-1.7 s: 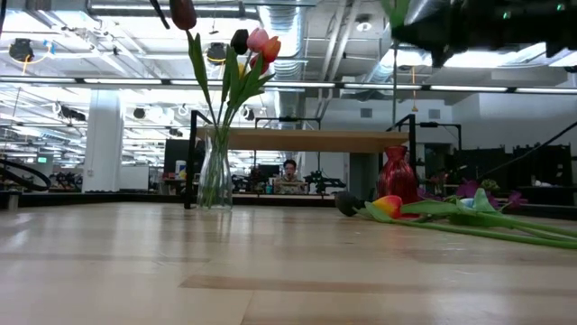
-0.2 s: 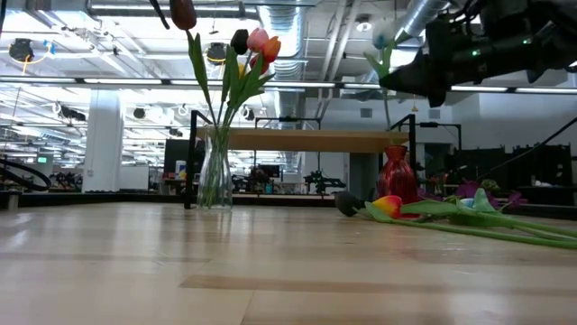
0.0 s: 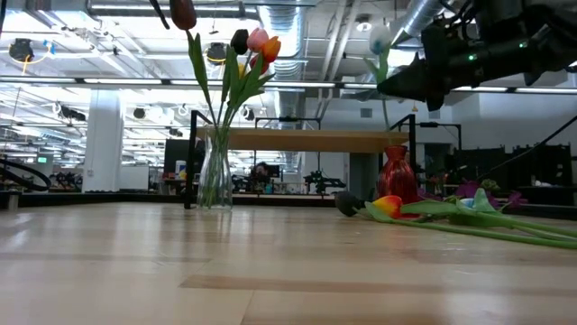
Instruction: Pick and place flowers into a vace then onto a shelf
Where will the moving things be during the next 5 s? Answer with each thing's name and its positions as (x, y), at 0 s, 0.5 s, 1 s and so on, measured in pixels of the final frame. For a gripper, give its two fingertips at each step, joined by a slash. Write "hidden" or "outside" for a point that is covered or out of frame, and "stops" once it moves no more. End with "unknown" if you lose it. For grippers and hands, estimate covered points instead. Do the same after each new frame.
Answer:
white and blue tulip: (384, 96) (383, 130) (382, 139) stops
white and blue tulip: (510, 218) (510, 218) (510, 218) (510, 218) (510, 218) (511, 219) (512, 218) (528, 206) (520, 145) (469, 55) hidden
robot's right gripper: (376, 90)/(376, 92) (384, 103)/(386, 108) (412, 100)/(413, 110) (490, 130)/(495, 141) (501, 178)/(512, 187) (486, 218)/(500, 222) (497, 232)/(502, 233) (545, 228)/(545, 228) (534, 150)/(534, 150) (441, 45)/(441, 45) outside

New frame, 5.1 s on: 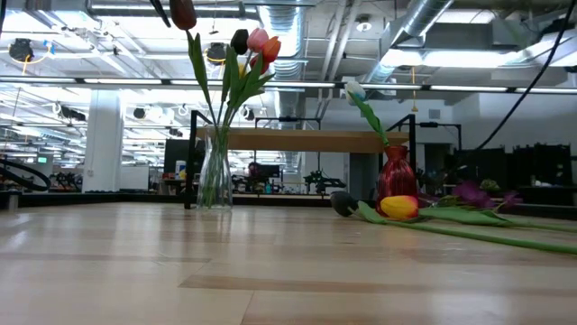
white and blue tulip: hidden (523, 4) (417, 13) (410, 30) (403, 47) (393, 70) (390, 86) (389, 128) (388, 130) (386, 132) (385, 134)
robot's right gripper: outside outside outside outside (408, 26)/(408, 26) (391, 51)/(391, 51) (387, 67)/(387, 67) (386, 79)/(385, 85) (397, 93)/(394, 101) (432, 95)/(423, 105) (485, 154)/(475, 166)

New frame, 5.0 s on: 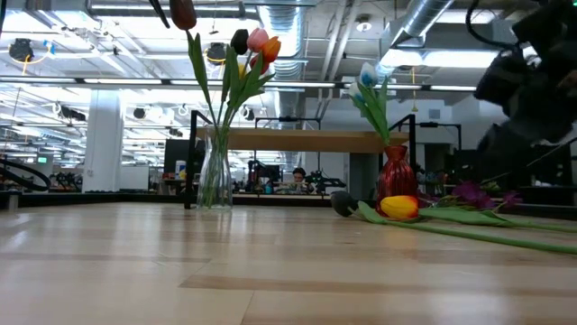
yellow and orange tulip: (476, 218) (473, 218) (470, 219) (470, 219) (462, 219) (458, 219) (457, 216) (451, 180) (435, 95) (422, 27) hidden
robot's right gripper: (485, 154)/(475, 166) (525, 214)/(516, 221) (508, 230)/(500, 235) (491, 202)/(481, 213) (484, 230)/(477, 235) (479, 239)/(477, 242) (479, 242)/(479, 242) (474, 192)/(474, 192) (439, 101)/(439, 101) (415, 7)/(415, 7) outside

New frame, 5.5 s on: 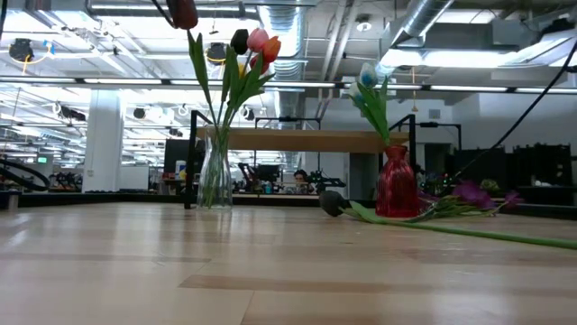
yellow and orange tulip: hidden hidden hidden hidden hidden hidden hidden (351, 5) (342, 5) (344, 5) (335, 5)
dark red tulip: (206, 97) (206, 97) (207, 97) (208, 97) (209, 97) (215, 98) (224, 101) (234, 104) (237, 106) stops

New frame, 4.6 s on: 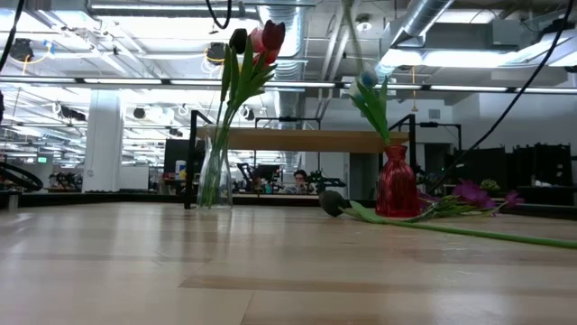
yellow and orange tulip: (346, 5) (332, 5) (338, 5) (367, 5) (397, 4) (410, 17) (409, 31) (400, 44) (395, 55) (391, 78) (381, 111)
robot's right gripper: outside outside outside outside outside outside (398, 26)/(398, 26) (389, 32)/(389, 32) (382, 51)/(382, 51) (386, 63)/(388, 66) (386, 75)/(391, 83)

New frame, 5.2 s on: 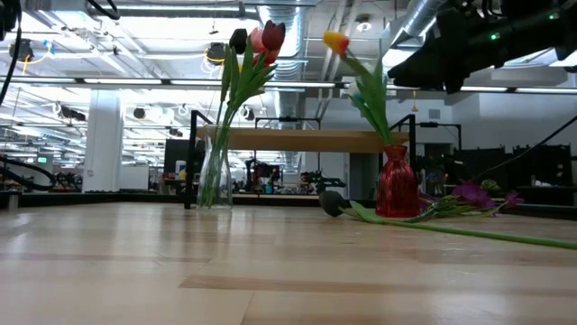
black tulip: (435, 227) (435, 227) (435, 227) (435, 227) (435, 228) (435, 229) (414, 212) (389, 120) hidden hidden hidden
robot's right gripper: (387, 76)/(392, 84) (400, 73)/(399, 82) (423, 100)/(419, 112) (445, 168)/(443, 178) (423, 236)/(426, 238) (419, 251)/(423, 248) (425, 243)/(425, 243) (393, 122)/(393, 122) outside outside outside

